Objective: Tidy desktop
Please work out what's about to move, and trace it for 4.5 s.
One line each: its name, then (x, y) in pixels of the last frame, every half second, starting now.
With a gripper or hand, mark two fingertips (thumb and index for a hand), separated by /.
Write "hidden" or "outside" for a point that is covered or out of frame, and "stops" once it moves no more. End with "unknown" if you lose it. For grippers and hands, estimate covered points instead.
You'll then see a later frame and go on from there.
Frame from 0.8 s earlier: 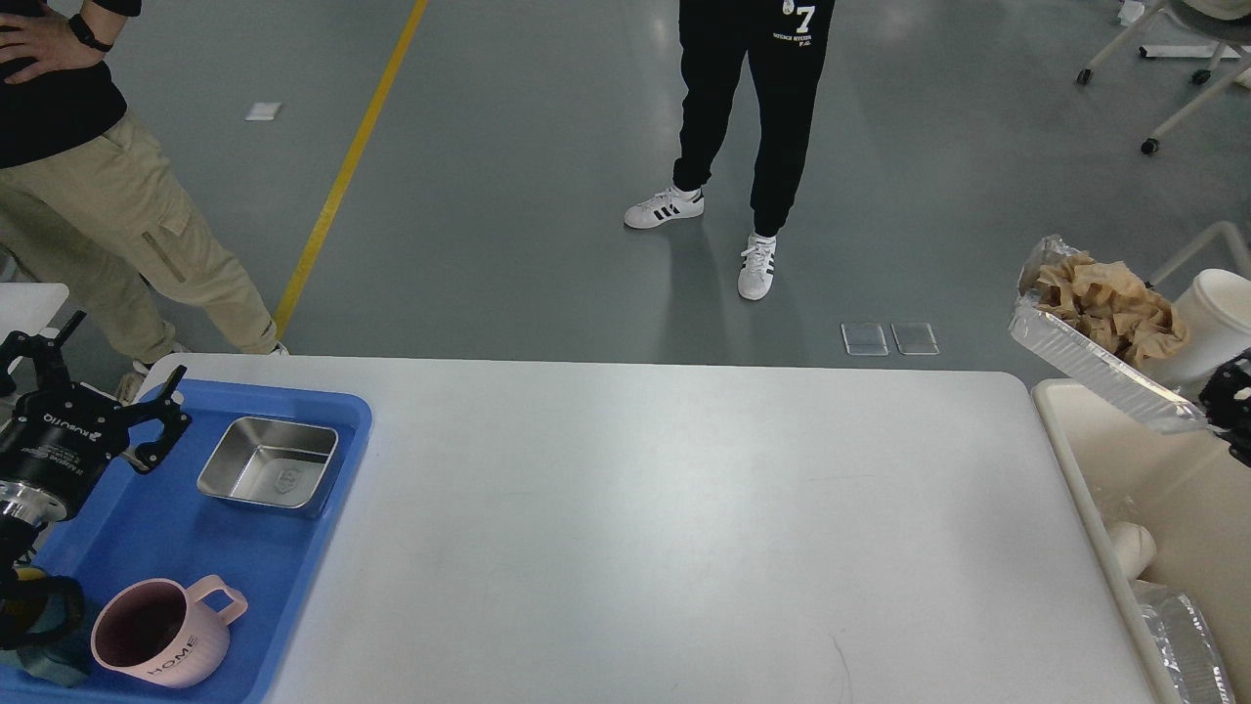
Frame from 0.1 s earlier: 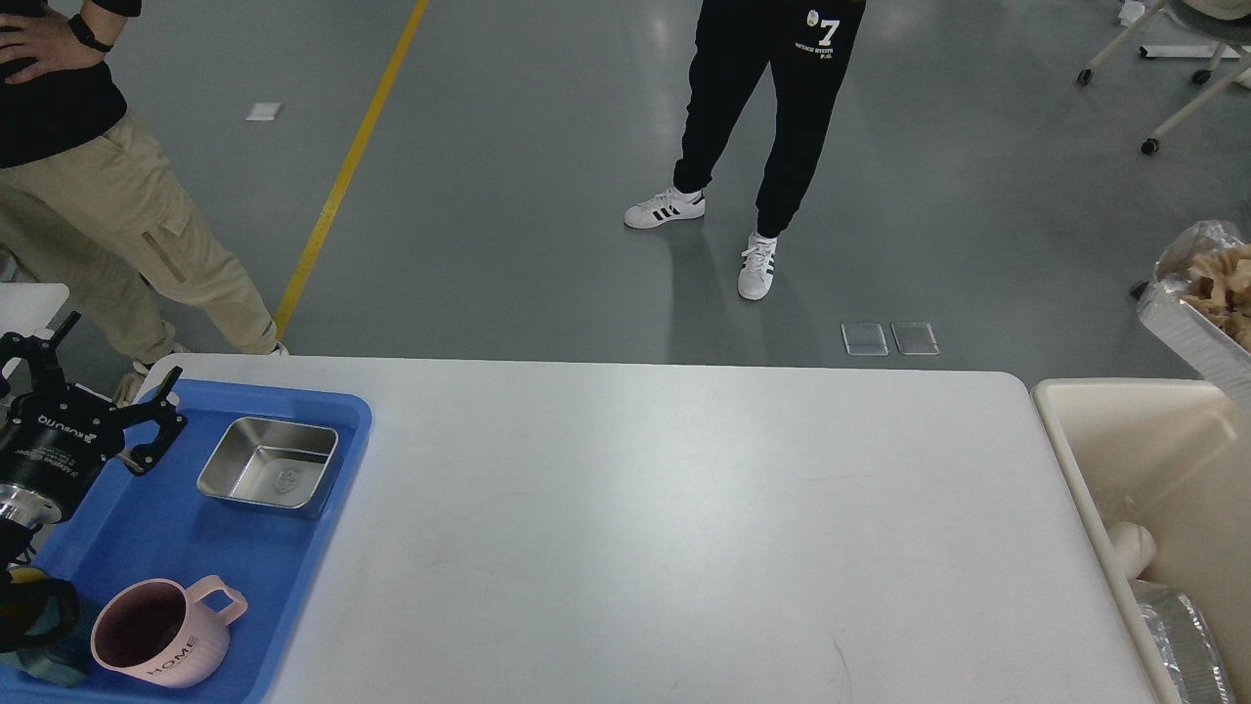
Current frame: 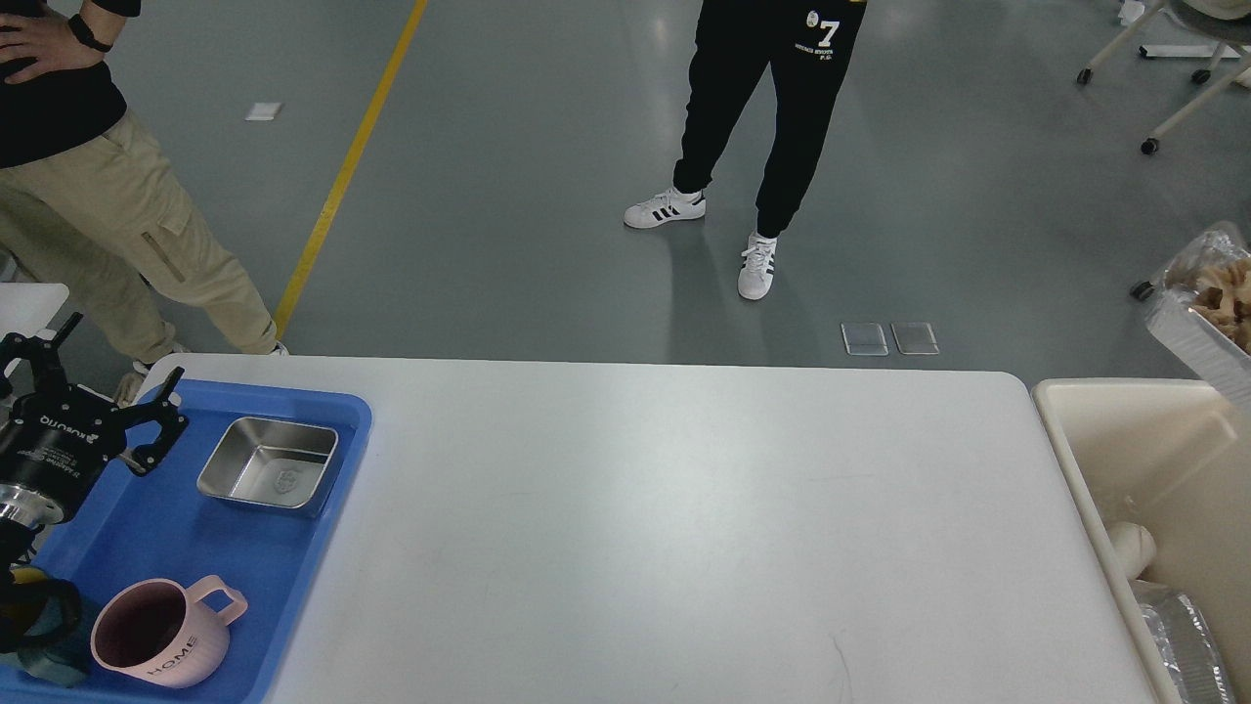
aluminium foil tray: (1233, 329) (1236, 380) (1240, 427) hidden hidden hidden hidden hidden hidden hidden
crumpled brown paper: (1237, 301) (1239, 358) (1242, 410) (1187, 527) (1185, 649) (1192, 667) (1192, 667) hidden (1192, 667) (1192, 667)
stainless steel pan: (268, 463) (268, 463) (268, 463) (268, 463) (268, 463) (268, 463) (268, 463) (268, 463) (268, 463) (273, 423)
human hand on the left: outside outside outside outside outside outside outside (100, 160)/(104, 180) (191, 326)/(175, 355) (245, 369)/(264, 359)
human hand on the right: (39, 10)/(0, 20) (39, 10)/(0, 20) (39, 10)/(0, 20) (39, 10)/(0, 20) (36, 8)/(0, 18) (103, 51)/(96, 62) (184, 103)/(212, 114) (334, 130)/(355, 150) (427, 173)/(441, 189) (590, 221)/(599, 235)
robot's left gripper: (90, 318)/(180, 367) (89, 326)/(179, 375) (89, 341)/(178, 390) (81, 343)/(172, 391) (69, 345)/(162, 393) (64, 339)/(158, 386) (50, 343)/(148, 390) (33, 329)/(136, 375) (56, 330)/(161, 370) (92, 318)/(195, 354)
robot's right gripper: outside outside outside outside outside outside (1121, 234)/(1085, 310) (921, 209)/(849, 260) (874, 247)/(802, 292) (864, 308)/(791, 346)

